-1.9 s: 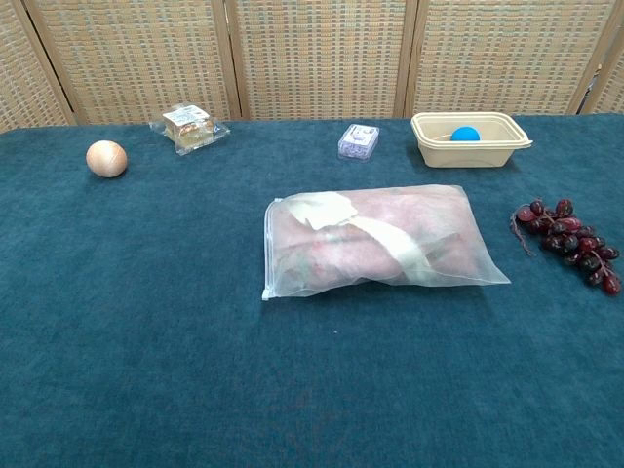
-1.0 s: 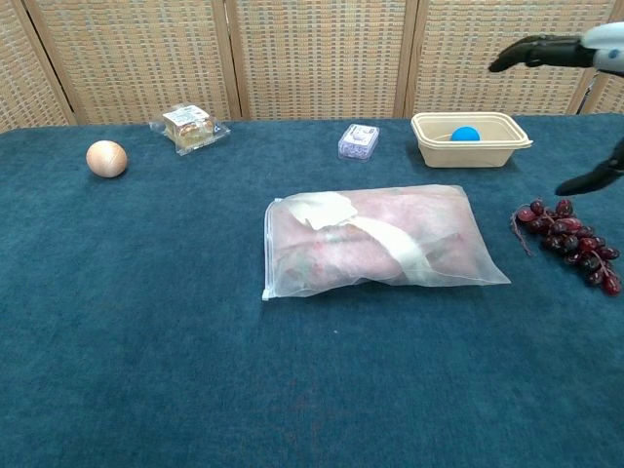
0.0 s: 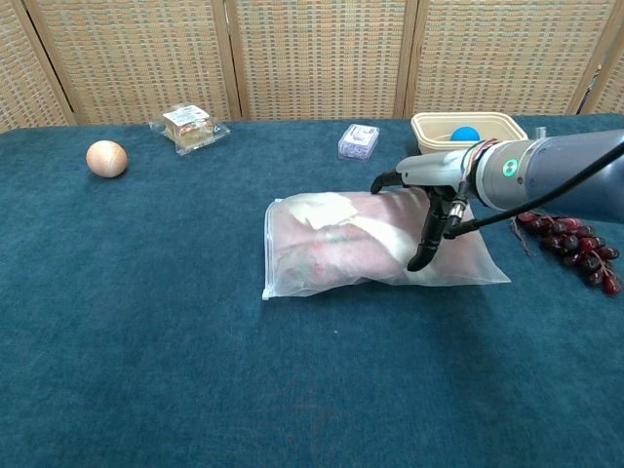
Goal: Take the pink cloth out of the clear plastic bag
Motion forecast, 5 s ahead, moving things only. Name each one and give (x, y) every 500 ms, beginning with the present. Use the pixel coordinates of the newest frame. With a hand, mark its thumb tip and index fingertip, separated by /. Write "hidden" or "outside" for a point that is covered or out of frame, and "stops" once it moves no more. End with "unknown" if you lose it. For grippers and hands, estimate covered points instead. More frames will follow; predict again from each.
pink floral cloth: (374, 237) (374, 244) (337, 218) (262, 203) (247, 194) (245, 196) (243, 194) (247, 195) (253, 194) (264, 197) (278, 208)
clear plastic bag: (378, 240) (375, 245) (335, 220) (258, 204) (243, 195) (241, 197) (238, 195) (238, 195) (243, 193) (255, 195) (272, 206)
left robot hand: outside outside outside outside (67, 158)/(104, 101) (116, 179)/(149, 128) (135, 194)/(178, 135) (145, 194)/(188, 143) (156, 183)/(190, 147) (171, 177)/(198, 146) (189, 181)/(213, 150)
right robot hand: (409, 269)/(372, 192) (397, 269)/(363, 195) (356, 237)/(348, 178) (287, 224)/(275, 157) (274, 217)/(265, 150) (271, 219)/(263, 152) (269, 217)/(261, 150) (270, 218)/(262, 151) (272, 216)/(267, 150) (277, 220)/(275, 153) (296, 232)/(285, 158)

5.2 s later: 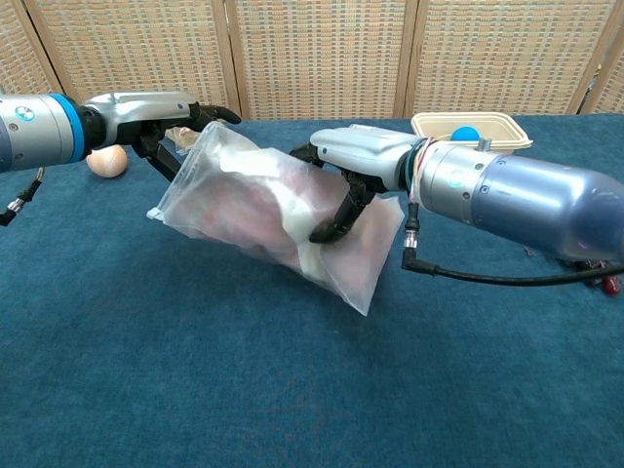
pink floral cloth: (284, 214) (284, 227) (286, 226) (289, 225) (288, 226) (286, 227) (282, 225) (280, 226) (278, 226) (266, 215) (192, 165)
clear plastic bag: (280, 214) (279, 225) (283, 224) (285, 223) (284, 224) (282, 225) (278, 223) (277, 224) (274, 225) (283, 223) (343, 210)
left robot hand: (197, 185)/(220, 155) (204, 183)/(224, 153) (212, 177)/(231, 148) (219, 174)/(237, 145) (219, 174)/(236, 146) (215, 178)/(233, 148) (215, 180)/(233, 150) (213, 180)/(231, 150) (208, 180)/(227, 151) (195, 166)/(213, 139) (126, 99)/(142, 79)
right robot hand: (311, 239)/(290, 160) (380, 256)/(326, 161) (433, 293)/(340, 205) (409, 323)/(288, 270) (380, 320)/(260, 284) (366, 314)/(260, 288) (346, 306)/(255, 283) (345, 307)/(285, 289) (342, 309)/(299, 293) (359, 304)/(316, 287) (448, 266)/(403, 249)

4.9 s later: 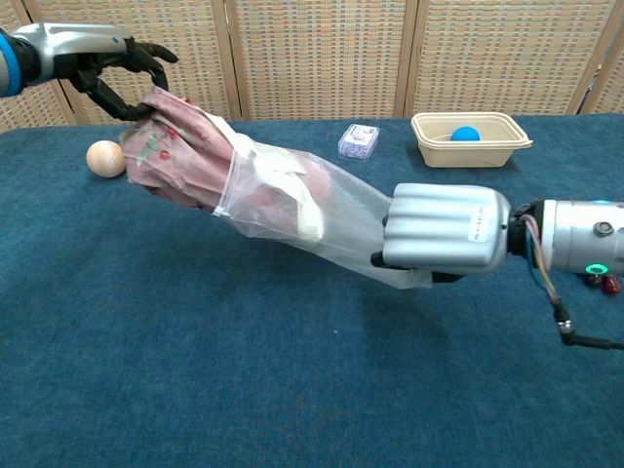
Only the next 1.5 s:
pink floral cloth: (222, 172) (109, 154) (74, 179) (70, 214)
clear plastic bag: (322, 212) (407, 200) (436, 189) (431, 190)
left robot hand: (149, 111)/(165, 91) (63, 77)/(78, 57) (35, 81)/(51, 61) outside
right robot hand: (426, 276)/(381, 259) (509, 238)/(465, 220) (557, 232)/(490, 190) (587, 242)/(487, 166)

